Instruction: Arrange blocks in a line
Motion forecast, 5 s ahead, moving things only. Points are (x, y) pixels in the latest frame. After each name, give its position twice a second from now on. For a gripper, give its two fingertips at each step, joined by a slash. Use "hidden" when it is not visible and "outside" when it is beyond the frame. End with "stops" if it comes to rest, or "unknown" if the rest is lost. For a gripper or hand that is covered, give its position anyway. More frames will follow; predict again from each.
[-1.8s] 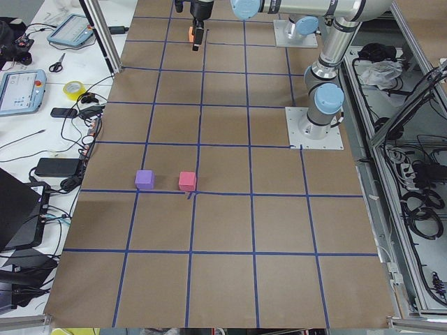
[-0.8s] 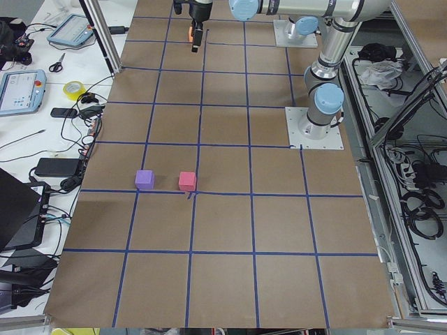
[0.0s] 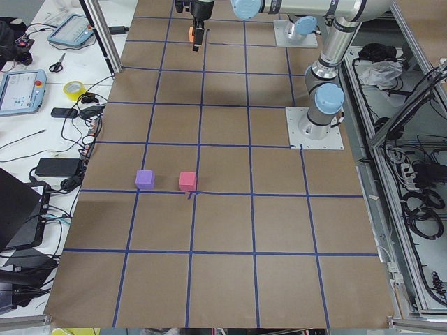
orange block: (195, 34) (195, 34) (195, 34) (194, 34) (192, 34) (190, 38) (187, 49) (186, 59) (189, 67) (191, 70) (193, 71)
robot's right gripper: (186, 15)/(188, 6) (184, 33)/(185, 24) (188, 38)/(189, 29) (193, 41)/(194, 31) (194, 41)/(194, 34) (189, 40)/(190, 35) (188, 52)/(189, 46) (184, 68)/(186, 62) (188, 74)/(190, 68) (191, 75)/(193, 69) (192, 76)/(193, 70)

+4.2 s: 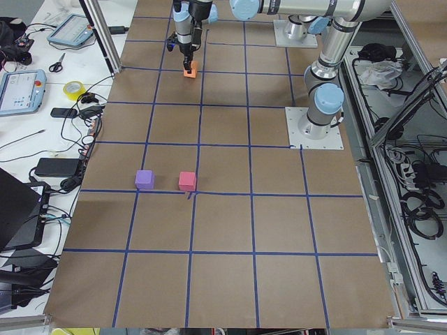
orange block: (190, 69) (192, 70) (193, 71) (194, 71) (194, 71) (194, 71) (194, 71) (194, 71) (194, 71) (191, 75) (182, 84)
robot's left gripper: (192, 51)/(192, 37) (193, 51)/(192, 37) (192, 53)/(192, 39) (195, 56)/(194, 42) (194, 65)/(193, 51) (186, 71)/(185, 59) (188, 61)/(191, 50) (194, 69)/(197, 58) (194, 76)/(197, 65) (192, 78)/(195, 68) (187, 78)/(189, 72)
robot's right gripper: (190, 75)/(191, 68) (191, 76)/(193, 69) (192, 76)/(194, 70) (193, 79)/(195, 68) (187, 63)/(190, 54) (191, 26)/(193, 17) (210, 3)/outside outside outside outside outside

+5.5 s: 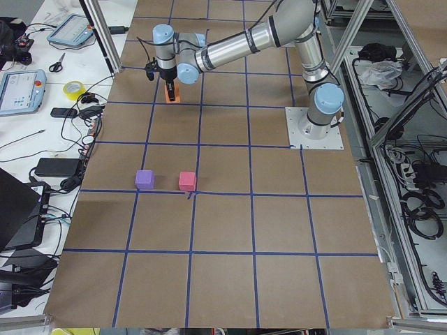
orange block: (172, 94) (171, 119) (169, 145) (167, 170) (167, 174) (168, 176) (168, 179) stops
robot's left gripper: (173, 101)/(172, 94) (169, 135)/(168, 126) (163, 165)/(165, 155) (165, 178)/(167, 167) (166, 181)/(168, 171) (167, 184)/(169, 174) (167, 186)/(169, 176) stops

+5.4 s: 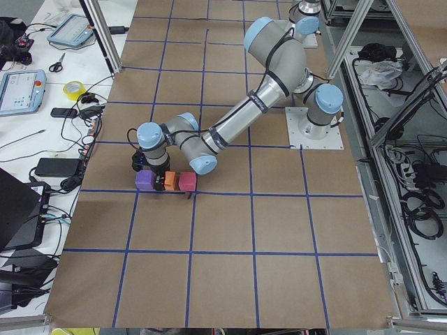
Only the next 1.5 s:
robot's left gripper: (163, 189)/(167, 171) (167, 168)/(171, 149) (181, 110)/(184, 93) (189, 63)/(190, 49)

